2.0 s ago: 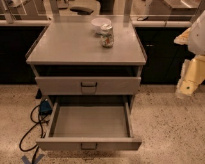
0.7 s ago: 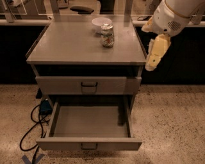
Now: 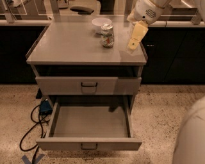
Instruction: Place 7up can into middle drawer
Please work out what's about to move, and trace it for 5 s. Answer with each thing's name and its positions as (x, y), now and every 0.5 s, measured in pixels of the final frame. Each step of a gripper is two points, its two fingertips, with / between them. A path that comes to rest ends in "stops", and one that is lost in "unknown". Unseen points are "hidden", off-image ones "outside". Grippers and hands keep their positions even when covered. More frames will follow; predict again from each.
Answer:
silver 7up can: (107, 36) (107, 36) (107, 36) (107, 36) (107, 36) (107, 36) (107, 36) (107, 35) (108, 35) (102, 37) (91, 40)
robot gripper with yellow fingers: (130, 51)/(129, 43) (129, 46)/(129, 39) (126, 38)/(126, 31) (123, 30)/(124, 23) (123, 21)/(122, 14) (113, 31)/(112, 22) (105, 39)/(104, 29) (104, 40)/(104, 29) (101, 42)/(101, 31) (94, 42)/(98, 30) (93, 42)/(97, 31)

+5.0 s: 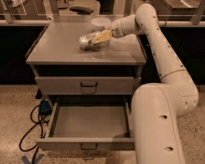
silver 7up can: (91, 40) (83, 44) (83, 44) (83, 44) (83, 44) (83, 44) (83, 44) (83, 44) (83, 44) (81, 45) (80, 45)
robot gripper with yellow fingers: (93, 42)/(97, 31) (95, 37)/(97, 33) (96, 35)/(97, 34) (97, 35)/(98, 33) (97, 35)/(98, 33) (94, 39)/(97, 32) (93, 43)/(98, 30) (90, 44)/(93, 32) (86, 46)/(88, 34) (83, 49)/(84, 37) (79, 52)/(80, 39)

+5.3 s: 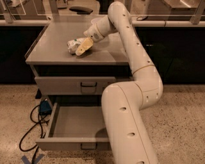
silver 7up can: (79, 45) (78, 45) (77, 44) (81, 41) (93, 29) (101, 11) (104, 5) (108, 5) (118, 10) (126, 14) (123, 20)
robot gripper with yellow fingers: (77, 54)/(78, 40) (76, 52)/(77, 40) (76, 50)/(77, 40) (81, 47)/(82, 37) (92, 37)/(95, 26) (100, 19)/(104, 8) (103, 13)/(107, 3) (107, 15)/(111, 3) (116, 20)/(121, 7) (123, 25)/(129, 10) (119, 33)/(126, 17)

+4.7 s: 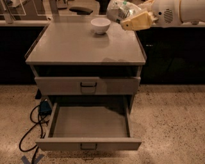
silver 7up can: (125, 14) (121, 30) (113, 61) (107, 88) (102, 108) (101, 111) (99, 119) (95, 129) (94, 128) (95, 126) (95, 126)
robot gripper with yellow fingers: (122, 25)/(128, 10) (117, 42)/(124, 26) (110, 70)/(118, 55) (104, 97)/(111, 84) (100, 117)/(106, 105) (99, 119)/(105, 107) (97, 127)/(103, 115) (94, 136)/(99, 126) (93, 135)/(98, 125) (94, 133)/(99, 123) (94, 133)/(99, 123)

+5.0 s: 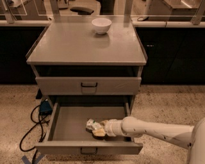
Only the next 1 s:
silver 7up can: (95, 126) (96, 127) (98, 133)
robot gripper with yellow fingers: (94, 133)/(99, 123) (93, 134)/(100, 122) (91, 140)/(102, 120)

